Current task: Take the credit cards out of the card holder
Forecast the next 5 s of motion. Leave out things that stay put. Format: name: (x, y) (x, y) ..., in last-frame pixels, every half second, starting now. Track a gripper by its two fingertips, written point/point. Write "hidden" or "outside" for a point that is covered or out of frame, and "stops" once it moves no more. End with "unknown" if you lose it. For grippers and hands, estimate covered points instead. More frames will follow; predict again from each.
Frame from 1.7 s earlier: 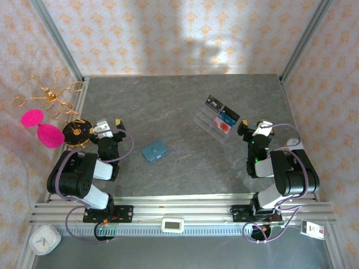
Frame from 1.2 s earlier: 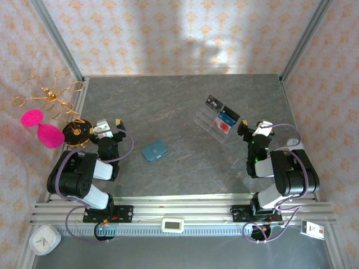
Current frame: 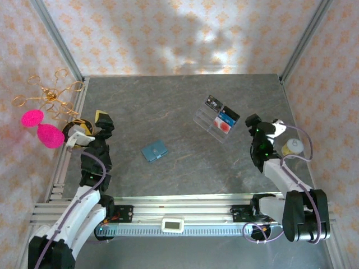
clear acrylic card stand: (217, 119) (217, 119) (217, 119) (217, 119) (215, 117) (205, 121) (192, 127) (184, 129) stops
teal card holder wallet: (154, 151) (154, 151) (154, 151) (154, 151) (154, 151) (154, 151) (154, 151) (154, 151) (154, 151) (155, 152) (160, 156)
robot's left gripper: (84, 123)/(98, 111) (103, 127)/(111, 120) (110, 129)/(116, 122) (114, 129)/(121, 123) (116, 128)/(124, 123) (121, 132)/(129, 127) (123, 134)/(131, 130) (125, 136)/(132, 132) (133, 145)/(140, 140) (142, 134)/(147, 133) (153, 151)/(158, 151)
robot's right gripper: (255, 117)/(265, 131) (233, 130)/(240, 135) (229, 134)/(233, 138) (229, 130)/(233, 135) (229, 130)/(231, 132) (219, 132)/(221, 133) (205, 136)/(207, 136) (202, 130)/(208, 130) (205, 126)/(213, 127) (204, 131)/(212, 131) (203, 131)/(211, 131)

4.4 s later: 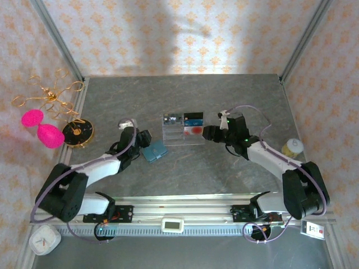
teal card holder wallet: (154, 151) (157, 153) (169, 164) (169, 164) (168, 164) (167, 164) (167, 164) (167, 163) (168, 162) (170, 159) (171, 160)
robot's left gripper: (141, 135)/(147, 133) (150, 146)/(154, 145) (157, 162)/(165, 160) (152, 161)/(162, 159) (156, 164)/(165, 162) (161, 166)/(166, 164) (157, 166)/(165, 163) (159, 165)/(163, 164) (162, 162)/(162, 162) (164, 158)/(164, 158) (163, 157)/(163, 157)
robot's right gripper: (204, 131)/(212, 131) (204, 131)/(212, 131) (194, 138)/(202, 137) (177, 168)/(180, 167) (174, 164)/(176, 164) (173, 163)/(175, 163) (172, 163)/(174, 163) (171, 163)/(173, 163) (170, 158)/(177, 158) (167, 154)/(176, 153) (169, 155)/(171, 154)

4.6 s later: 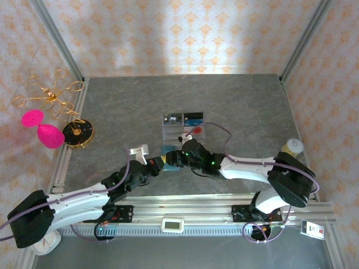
teal card holder wallet: (170, 159) (171, 161) (172, 163) (176, 167) (171, 168) (178, 168) stops
robot's left gripper: (164, 157)/(164, 157) (163, 157)/(163, 157) (164, 160)/(164, 160) (163, 166)/(170, 163) (154, 156)/(162, 154) (159, 161)/(166, 160) (187, 163)/(187, 163) (191, 168)/(191, 168) (187, 168)/(187, 168) (162, 161)/(163, 160) (160, 167)/(161, 167)
robot's right gripper: (167, 155)/(177, 154) (170, 154)/(170, 154) (187, 156)/(187, 156) (189, 160)/(189, 160) (176, 153)/(176, 153) (205, 165)/(205, 165) (204, 162)/(204, 162) (201, 158)/(201, 158) (198, 167)/(198, 167) stops

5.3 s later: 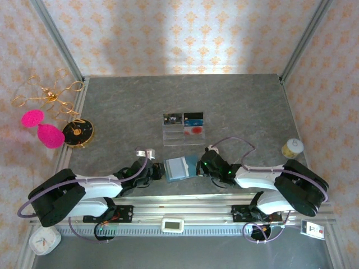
robot's left gripper: (163, 167)/(165, 166) (168, 166)/(170, 166) (171, 166)/(172, 166) (171, 166)/(172, 166) (165, 162)/(167, 161) (164, 165)/(167, 164) (155, 154)/(163, 153) (150, 155)/(159, 154) (150, 155)/(159, 154) (169, 165)/(170, 165) (174, 171)/(174, 171)
robot's right gripper: (198, 166)/(198, 166) (194, 167)/(195, 167) (177, 167)/(187, 166) (177, 167)/(188, 165) (176, 167)/(185, 164) (175, 166)/(184, 164) (173, 169)/(185, 164) (173, 171)/(185, 165) (175, 169)/(183, 166) (182, 168)/(182, 168) (182, 169)/(185, 168)

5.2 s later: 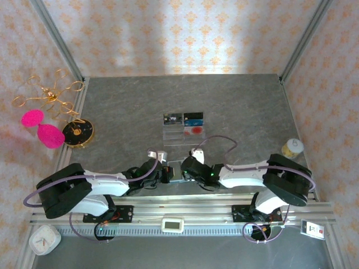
teal card holder wallet: (184, 170) (185, 171) (185, 171) (183, 171) (183, 171) (182, 173) (184, 173) (183, 174) (176, 174) stops
dark credit card: hidden hidden hidden hidden hidden hidden (187, 170) (189, 171) (181, 173) (178, 173) (178, 174)
robot's left gripper: (173, 170)/(173, 170) (173, 170)/(173, 170) (168, 166)/(172, 166) (156, 161)/(163, 161) (159, 164)/(164, 164) (166, 171)/(168, 171) (180, 168)/(182, 168) (183, 163)/(186, 164) (171, 168)/(177, 168) (171, 168)/(174, 167) (172, 168)/(172, 168)
robot's right gripper: (186, 168)/(189, 168) (199, 166)/(204, 166) (178, 168)/(183, 167) (173, 170)/(179, 168) (176, 169)/(176, 169) (176, 170)/(176, 170) (185, 165)/(191, 165) (193, 167)/(197, 167) (189, 170)/(189, 170) (186, 172)/(186, 172) (185, 172)/(185, 172)

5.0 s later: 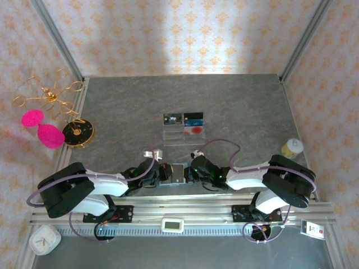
dark credit card: (178, 174) (177, 174) (175, 174) (178, 174) (177, 174) (179, 174) (177, 173) (175, 174) (175, 174) (174, 174) (168, 175)
robot's left gripper: (172, 168)/(172, 168) (168, 168)/(168, 168) (168, 170)/(169, 170) (172, 169)/(172, 169) (169, 169)/(169, 169) (168, 171)/(174, 170) (169, 169)/(174, 169) (166, 170)/(171, 169) (169, 170)/(172, 169) (169, 171)/(169, 171) (165, 171)/(165, 171)

